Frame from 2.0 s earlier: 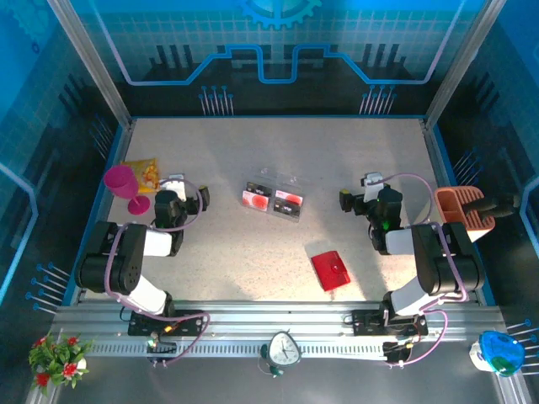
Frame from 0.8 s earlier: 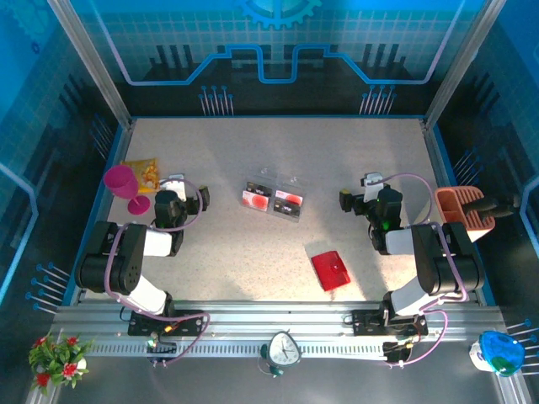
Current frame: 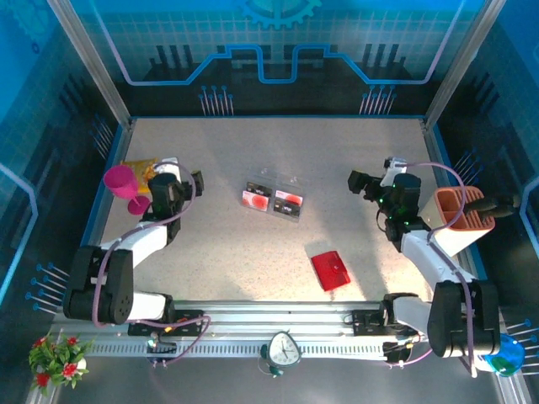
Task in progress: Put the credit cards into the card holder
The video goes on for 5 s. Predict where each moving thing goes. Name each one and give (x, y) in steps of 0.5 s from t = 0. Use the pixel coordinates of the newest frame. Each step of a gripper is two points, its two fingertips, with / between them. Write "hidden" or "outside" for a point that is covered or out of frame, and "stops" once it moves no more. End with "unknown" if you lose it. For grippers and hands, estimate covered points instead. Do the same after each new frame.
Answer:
red card holder: (330, 270) (330, 270) (330, 270) (330, 270) (330, 270) (323, 267) (319, 265) (318, 264) (315, 263) (308, 258) (299, 248)
robot's left gripper: (164, 177)/(193, 173) (178, 174)/(208, 168) (197, 195)/(226, 188) (199, 198)/(228, 191) (201, 199)/(230, 193) (202, 198)/(230, 192) (202, 198)/(230, 192) (203, 199)/(232, 193) (203, 199)/(232, 193) (203, 199)/(232, 193) (205, 203)/(233, 197)
robot's right gripper: (355, 172)/(381, 176) (317, 203)/(335, 204) (341, 253)/(359, 259) (339, 268)/(358, 273) (335, 271)/(355, 277) (325, 268)/(339, 273) (323, 266)/(338, 272) (327, 271)/(341, 277) (320, 267)/(331, 272) (316, 265)/(325, 270) (312, 261)/(313, 261)

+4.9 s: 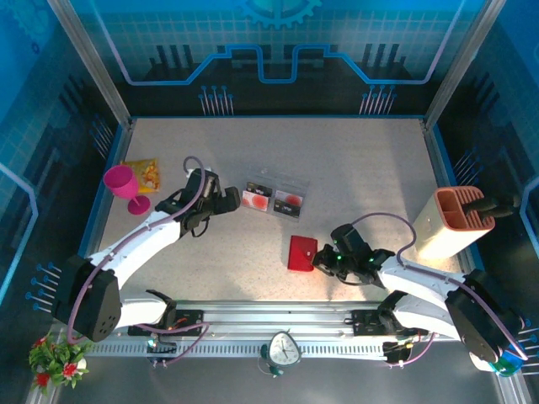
red card holder: (302, 253) (284, 228) (274, 218) (265, 211) (257, 205) (258, 206) (258, 208) (257, 206) (257, 205) (256, 202) (257, 199)
robot's left gripper: (204, 202)/(232, 196) (218, 203)/(244, 193) (239, 200)/(253, 188) (246, 198)/(254, 188) (249, 196)/(253, 192) (252, 198)/(253, 197) (251, 197)/(252, 197) (249, 202)/(250, 201) (247, 198)/(248, 197) (249, 192)/(250, 191) (250, 187)/(251, 187)
robot's right gripper: (314, 262)/(314, 263) (295, 236)/(296, 236) (278, 218)/(278, 218) (273, 212)/(273, 212) (268, 214)/(268, 214) (276, 213)/(286, 218) (257, 212)/(274, 211) (273, 214)/(285, 214) (306, 224)/(320, 227) (274, 216)/(285, 219) (268, 205)/(274, 209)

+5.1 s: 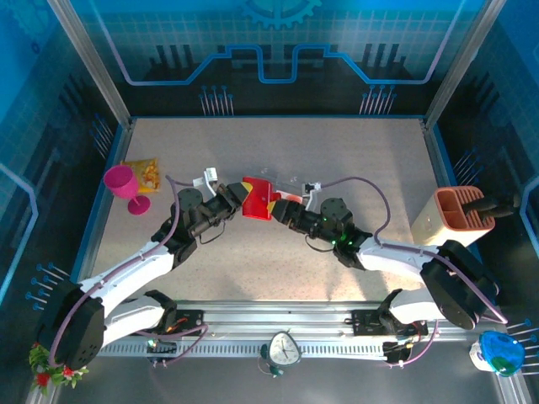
red card holder: (258, 199) (258, 198) (258, 198) (258, 198) (258, 199) (258, 199) (258, 200) (261, 203) (269, 214) (269, 221) (266, 228)
robot's left gripper: (250, 187)/(251, 187) (250, 186)/(251, 186) (251, 187)/(251, 186) (250, 187)/(250, 186) (250, 188)/(250, 188) (250, 189)/(251, 188) (250, 189)/(250, 189) (241, 202)/(252, 188) (240, 195)/(266, 190) (248, 209)/(279, 213) (232, 215)/(264, 219)
robot's right gripper: (270, 206)/(276, 210) (274, 206)/(279, 210) (270, 206)/(274, 210) (266, 207)/(268, 211) (267, 204)/(268, 208) (271, 204)/(272, 208) (270, 206)/(270, 207) (274, 210)/(274, 210) (280, 220)/(280, 220) (280, 225)/(280, 225) (281, 228)/(281, 228)

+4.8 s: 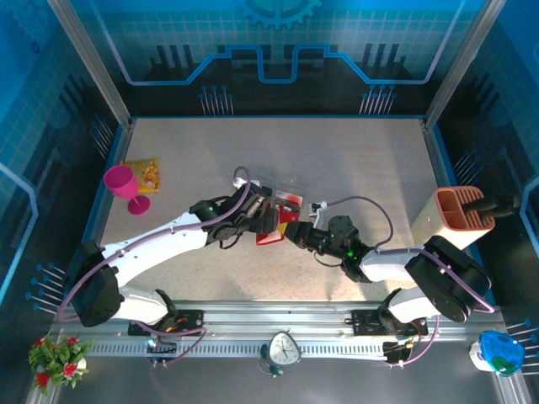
red card holder: (269, 224) (262, 233) (261, 239) (260, 245) stops
robot's left gripper: (239, 213)/(270, 217) (222, 224)/(253, 228) (215, 238)/(245, 244) (215, 241)/(244, 246) (216, 241)/(246, 244) (218, 240)/(247, 243) (219, 241)/(248, 243) (241, 225)/(270, 225) (245, 237)/(272, 235) (236, 244)/(263, 243) (236, 243)/(263, 243)
robot's right gripper: (281, 227)/(281, 228) (279, 235)/(280, 235) (280, 246)/(281, 247) (289, 232)/(297, 235) (287, 240)/(292, 239) (282, 241)/(286, 241) (291, 249)/(293, 249) (290, 250)/(293, 250) (290, 250)/(293, 250) (289, 246)/(291, 246) (278, 237)/(280, 237)

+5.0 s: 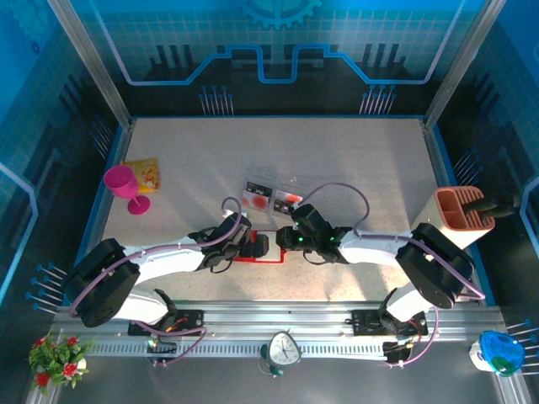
robot's left gripper: (236, 243)/(263, 243) (234, 242)/(262, 243) (228, 242)/(256, 245) (226, 243)/(254, 245) (225, 243)/(253, 246) (225, 243)/(253, 246) (225, 243)/(253, 246) (227, 243)/(248, 244) (226, 243)/(248, 245) (226, 243)/(247, 245) (220, 242)/(248, 243)
robot's right gripper: (278, 237)/(280, 237) (275, 240)/(277, 240) (268, 239)/(270, 239) (270, 236)/(272, 236) (268, 233)/(269, 233) (267, 234)/(268, 234) (261, 234)/(262, 234) (258, 234)/(263, 234) (256, 233)/(266, 233) (253, 234)/(262, 234) (248, 232)/(256, 233)

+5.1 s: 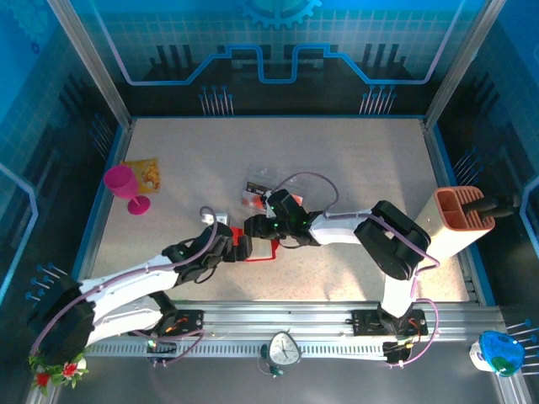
red card holder: (252, 243) (252, 244) (252, 244) (253, 245) (253, 245) (255, 245) (261, 246) stops
robot's left gripper: (217, 241)/(246, 241) (202, 242)/(230, 238) (198, 246)/(227, 240) (208, 243)/(236, 237) (212, 227)/(240, 220) (216, 233)/(245, 228) (221, 243)/(250, 240) stops
robot's right gripper: (245, 230)/(254, 231) (228, 226)/(240, 228) (224, 231)/(236, 233) (233, 227)/(244, 230) (267, 229)/(281, 230) (282, 239)/(289, 238) (297, 243)/(297, 243) (286, 219)/(306, 216) (277, 201)/(289, 193) (283, 180)/(298, 171) (294, 182)/(308, 174)

